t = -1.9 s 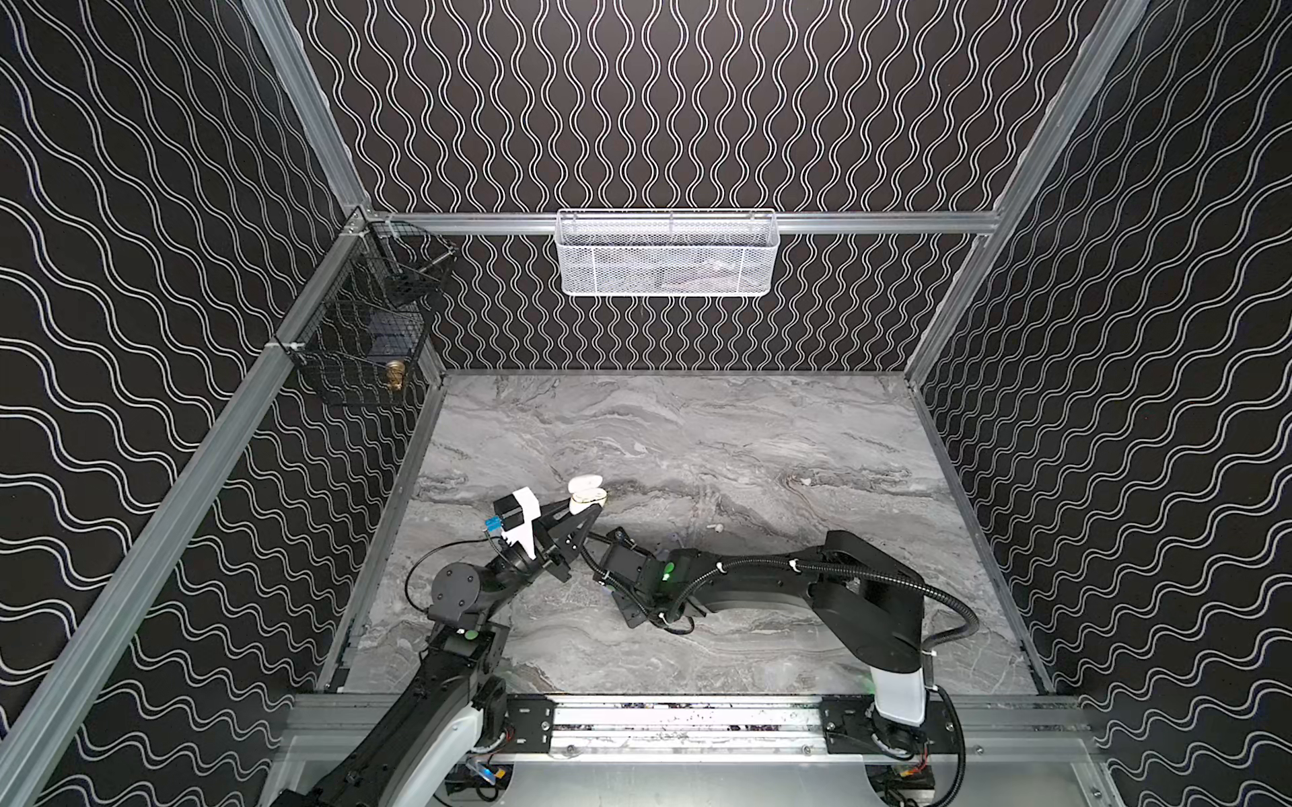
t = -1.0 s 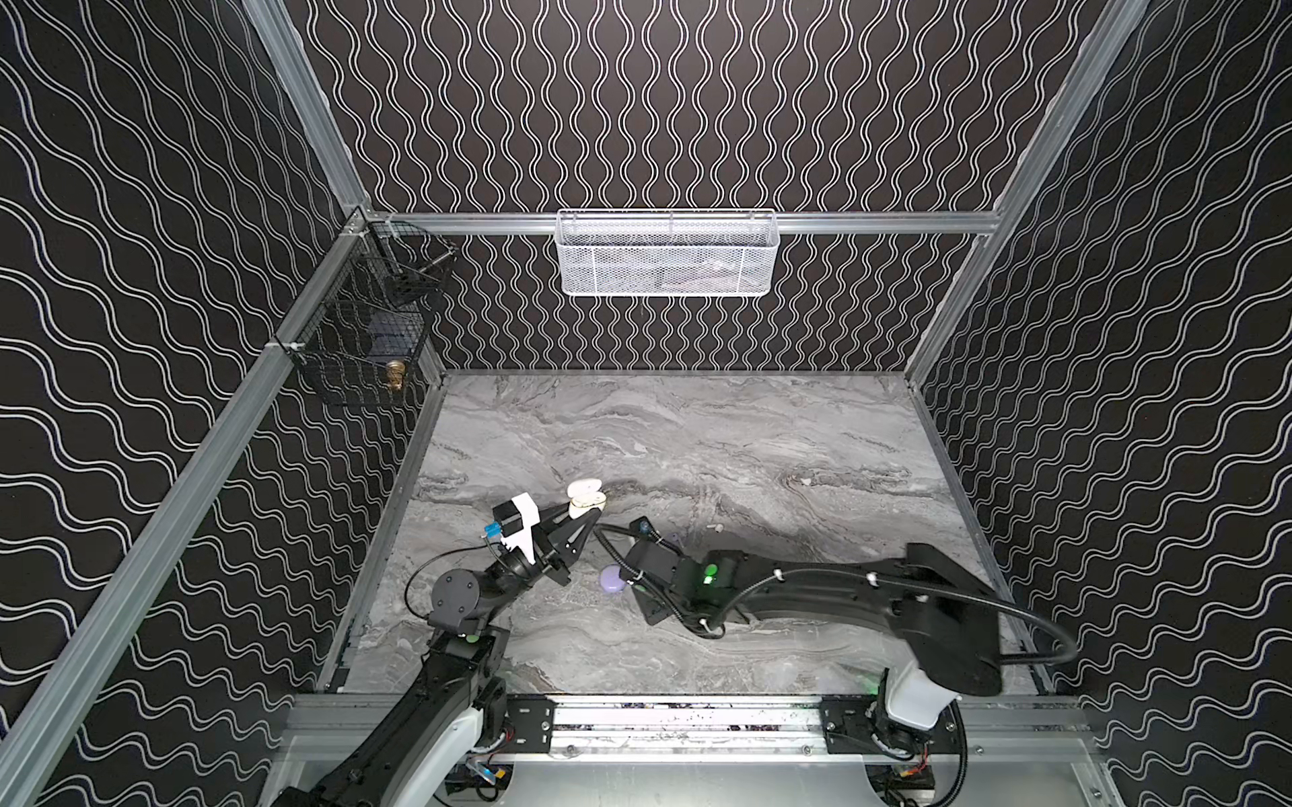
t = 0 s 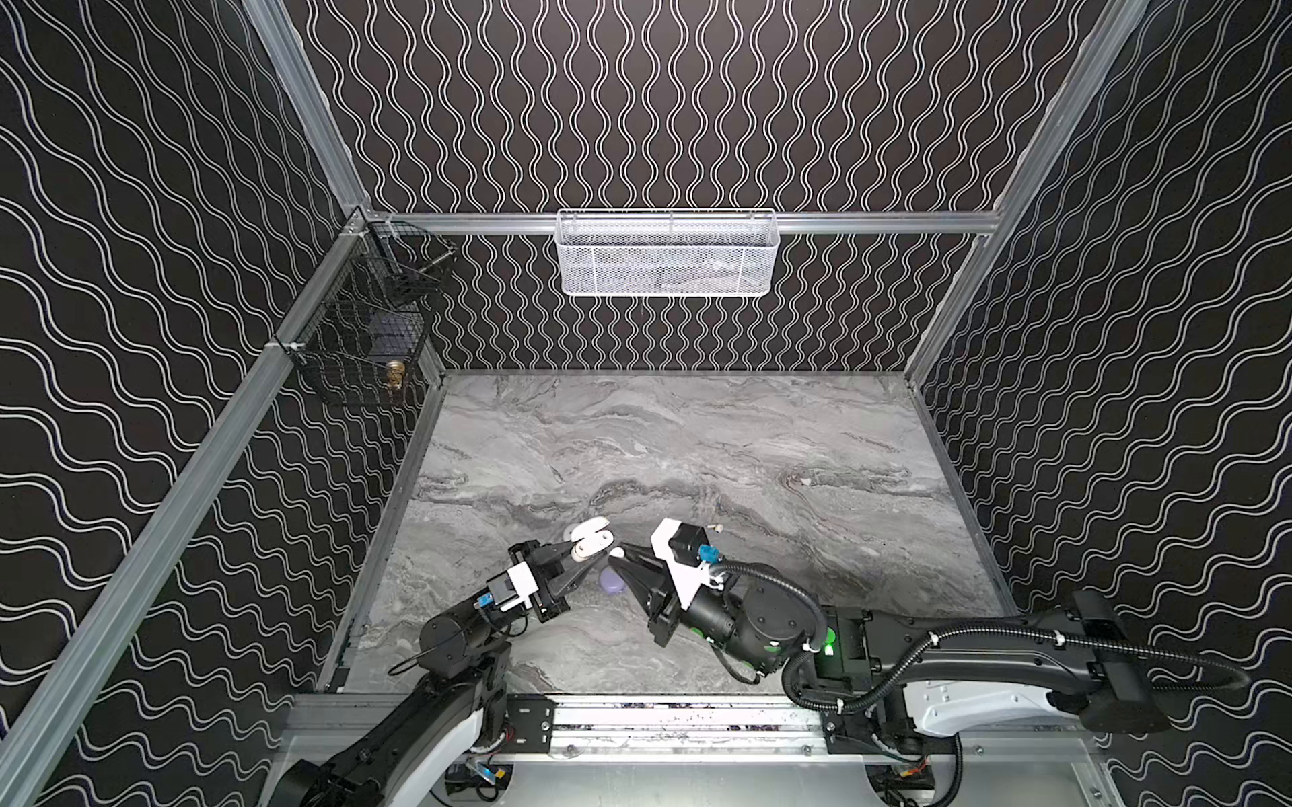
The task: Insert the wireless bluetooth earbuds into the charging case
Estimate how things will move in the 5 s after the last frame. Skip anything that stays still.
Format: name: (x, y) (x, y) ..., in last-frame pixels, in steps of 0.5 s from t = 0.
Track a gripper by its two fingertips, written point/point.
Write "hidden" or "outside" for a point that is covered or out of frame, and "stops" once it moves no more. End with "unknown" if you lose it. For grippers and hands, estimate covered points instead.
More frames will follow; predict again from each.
white earbud: (616, 553) (607, 543) (602, 528) (597, 527) (590, 523) (594, 527) (593, 527) (590, 527) (591, 531) hidden hidden
robot's right gripper: (612, 556)/(619, 548) (605, 547)/(612, 538) (597, 530)/(605, 521) (593, 530)/(600, 522) (588, 526)/(595, 518) (590, 530)/(597, 522) (589, 535)/(596, 526) (584, 532)/(591, 524) (585, 541)/(594, 533) (572, 570)/(597, 542) (615, 559)/(632, 538)

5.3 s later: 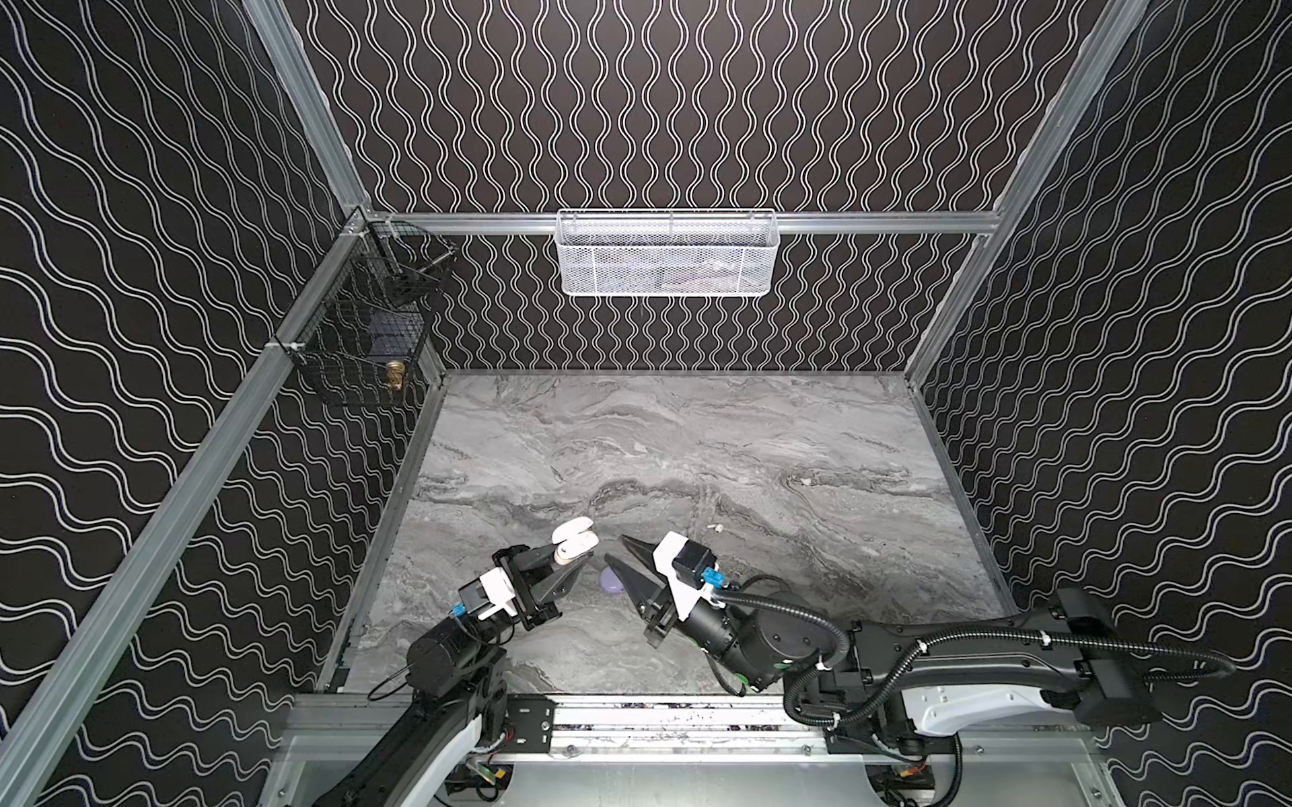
white charging case: (573, 539) (574, 541) (574, 541) (576, 527) (583, 510) (584, 530) stops
robot's left gripper: (581, 539)/(588, 552) (580, 546)/(587, 559) (582, 541)/(589, 554) (583, 523)/(590, 535) (588, 514)/(595, 525) (591, 529)/(598, 541) stops
robot's right gripper: (607, 556)/(620, 540) (591, 552)/(598, 543) (610, 541)/(623, 527) (662, 482)/(678, 473) (722, 507)/(737, 507) (709, 518)/(719, 518) (717, 530)/(726, 529) (722, 526)/(727, 525) (719, 507)/(730, 506) (695, 504)/(718, 501) (698, 520)/(719, 515)

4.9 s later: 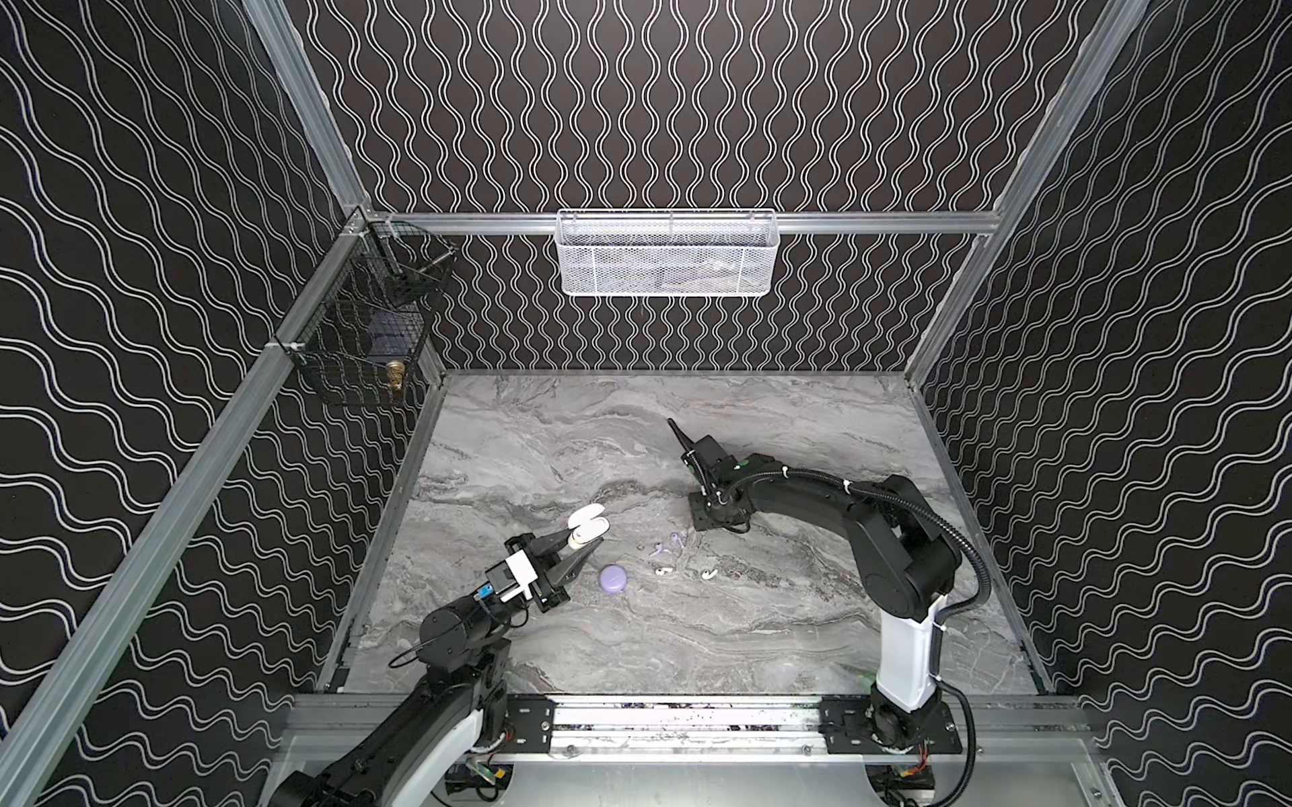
white charging case: (587, 525) (587, 525) (588, 524) (589, 523) (589, 523) (588, 523) (585, 522) (577, 518) (569, 514) (558, 511) (553, 510)
white earbud: hidden hidden hidden hidden hidden hidden hidden hidden (612, 486) (577, 493) (556, 500)
robot's left gripper: (592, 525)/(599, 536) (592, 524)/(599, 536) (593, 524)/(600, 535) (592, 524)/(599, 536) (592, 525)/(599, 537) (594, 525)/(601, 536) (591, 522)/(598, 534) (582, 519)/(590, 530) (575, 515)/(584, 526) (566, 512)/(575, 522) (563, 511)/(571, 521)
robot's right gripper: (697, 518)/(718, 513) (706, 523)/(721, 519) (710, 521)/(720, 519) (708, 519)/(719, 517) (709, 517)/(720, 515) (715, 506)/(723, 505) (696, 471)/(704, 470) (646, 489)/(654, 485) (606, 494)/(612, 489) (575, 501)/(581, 496) (551, 505)/(557, 500)

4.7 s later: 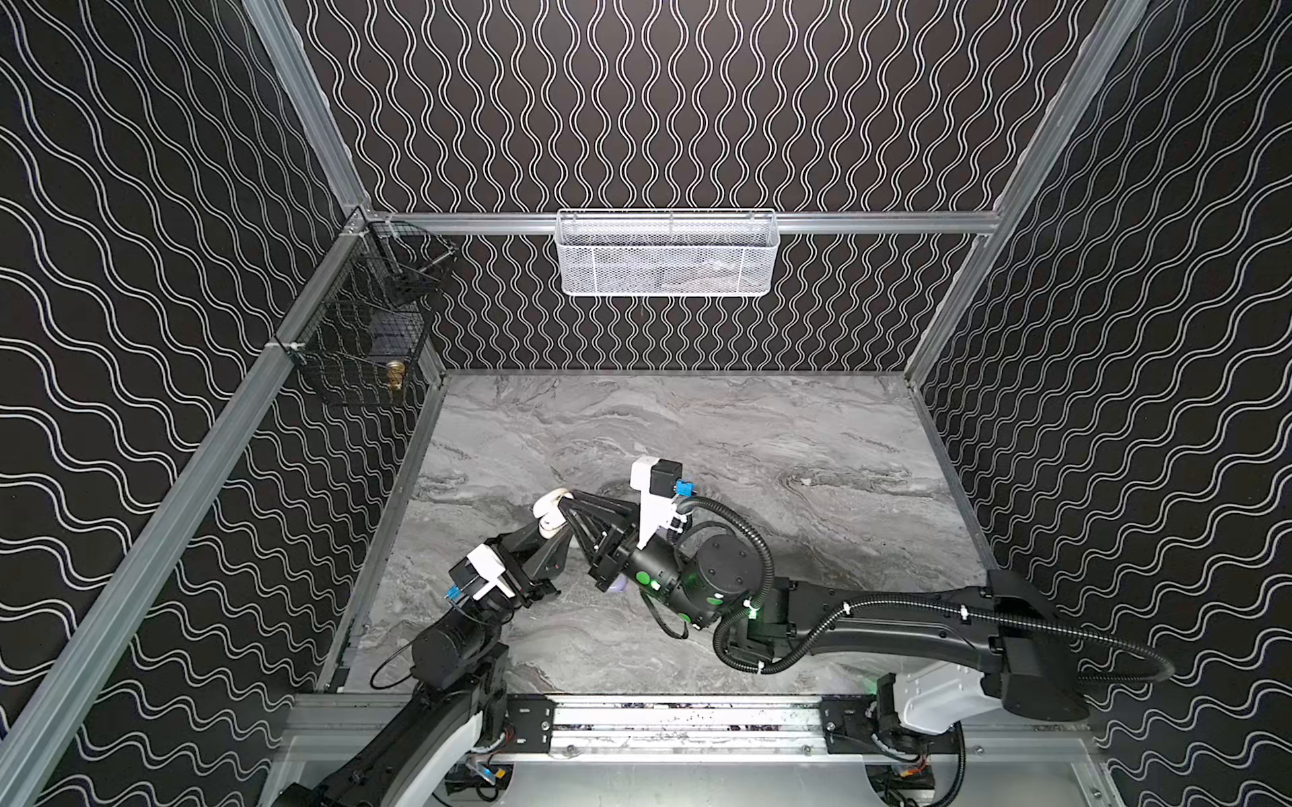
white earbud: (565, 496) (547, 502) (547, 501) (547, 499) (546, 496) (546, 496) (551, 503) (555, 509) (555, 511) (548, 509) (537, 512)
robot's right gripper: (562, 503)/(569, 497) (545, 508)/(551, 503) (543, 508)/(549, 502) (541, 508)/(547, 502) (541, 505)/(548, 500) (540, 503)/(547, 499) (528, 506)/(536, 502) (540, 518)/(547, 513) (554, 519)/(561, 512) (544, 517)/(551, 511) (532, 519)/(538, 512)

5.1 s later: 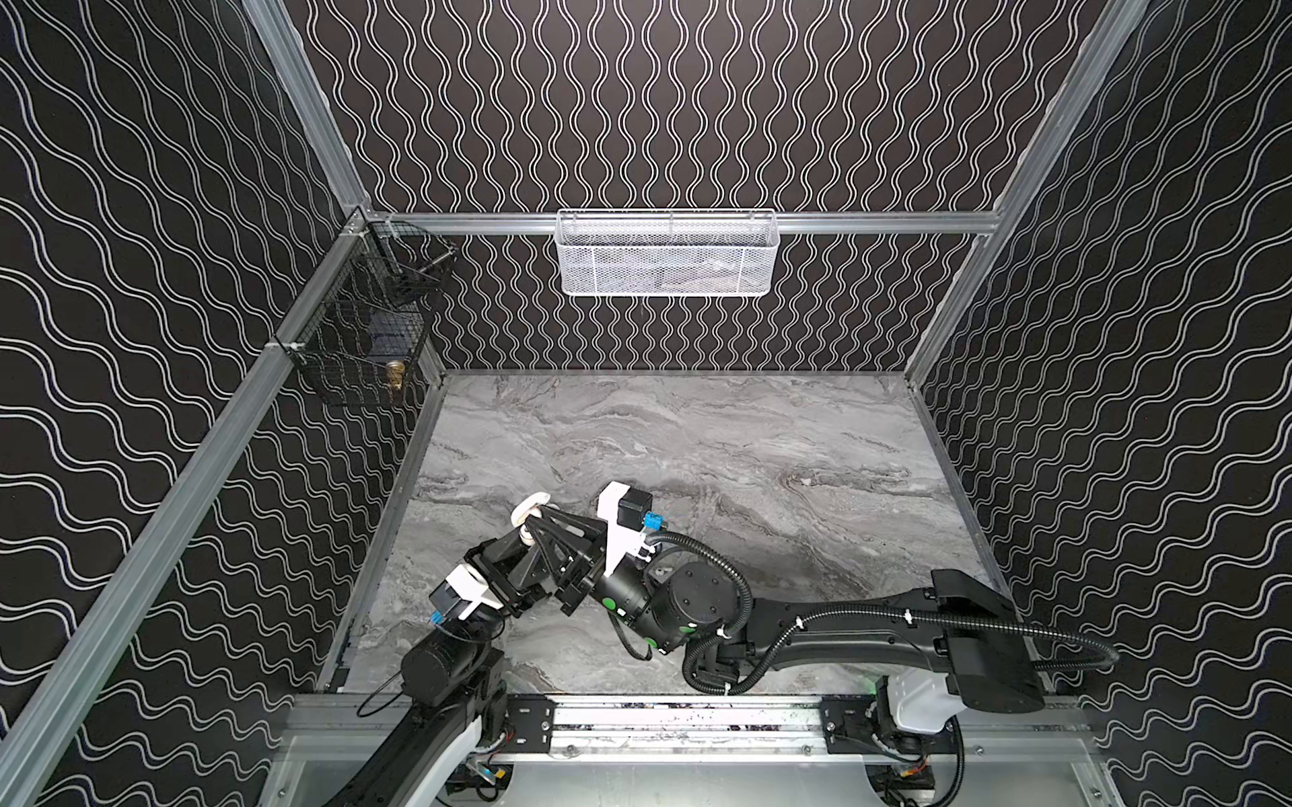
white charging case: (533, 516) (529, 509) (530, 505) (531, 502) (532, 499) (533, 506) (524, 515) (526, 515) (572, 505) (599, 500) (617, 496)
white earbud: (535, 512) (533, 507) (533, 501) (530, 498) (515, 507) (524, 504) (536, 490) (543, 489) (671, 481) (680, 479) (651, 481)
robot's left gripper: (545, 515)/(555, 526) (541, 510)/(550, 519) (541, 507)/(550, 515) (544, 504)/(553, 513) (540, 501)/(550, 509) (549, 505)/(558, 514) (539, 515)/(548, 525) (537, 514)/(547, 524) (582, 502)/(590, 511) (617, 485)/(625, 495) (638, 490)/(645, 502)
robot's right gripper: (531, 519)/(538, 512) (525, 512)/(532, 506) (521, 508)/(528, 503) (530, 503)/(538, 498) (511, 507)/(518, 502) (514, 519)/(522, 513) (537, 491)/(546, 485) (528, 497)/(536, 491) (693, 481)/(701, 478) (659, 480)/(667, 475) (633, 482)/(640, 476)

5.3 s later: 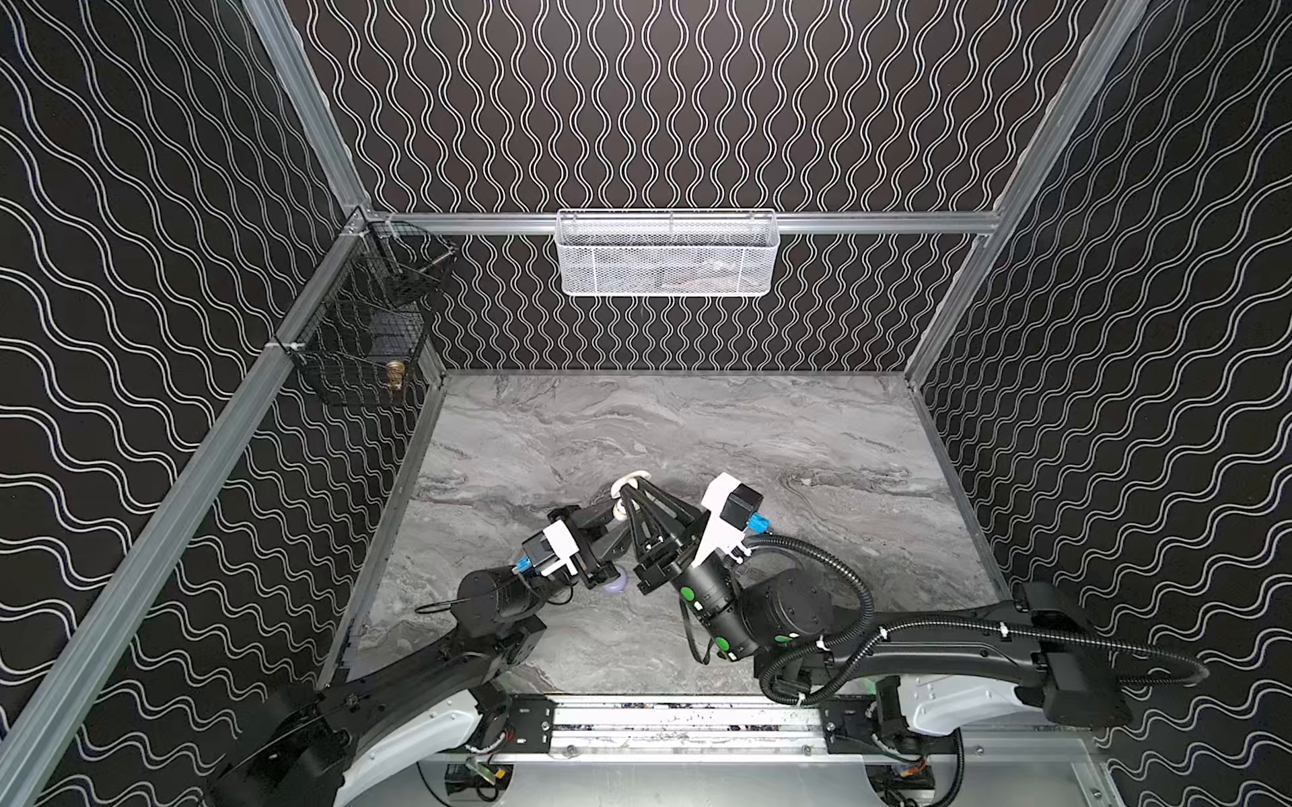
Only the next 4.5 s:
white charging case: (630, 494) (628, 490) (627, 489) (625, 486) (624, 486) (620, 492) (625, 500) (645, 509) (645, 519) (664, 521)
white earbud: (632, 482) (630, 484) (630, 483) (623, 485) (615, 488) (635, 478) (658, 464) hidden hidden hidden
robot's left gripper: (638, 494)/(646, 506) (635, 491)/(643, 503) (634, 489)/(642, 501) (632, 488)/(640, 500) (629, 489)/(638, 500) (627, 494)/(636, 506) (616, 504)/(625, 514) (653, 515)/(659, 524) (648, 525)/(654, 534) (667, 525)/(673, 535)
robot's right gripper: (627, 487)/(634, 482) (626, 488)/(633, 483) (623, 488)/(630, 484) (620, 489)/(627, 485) (611, 496)/(617, 492) (620, 482)/(627, 479) (715, 458)/(723, 457) (752, 537)/(759, 538) (736, 554)/(743, 555) (734, 530)/(767, 531)

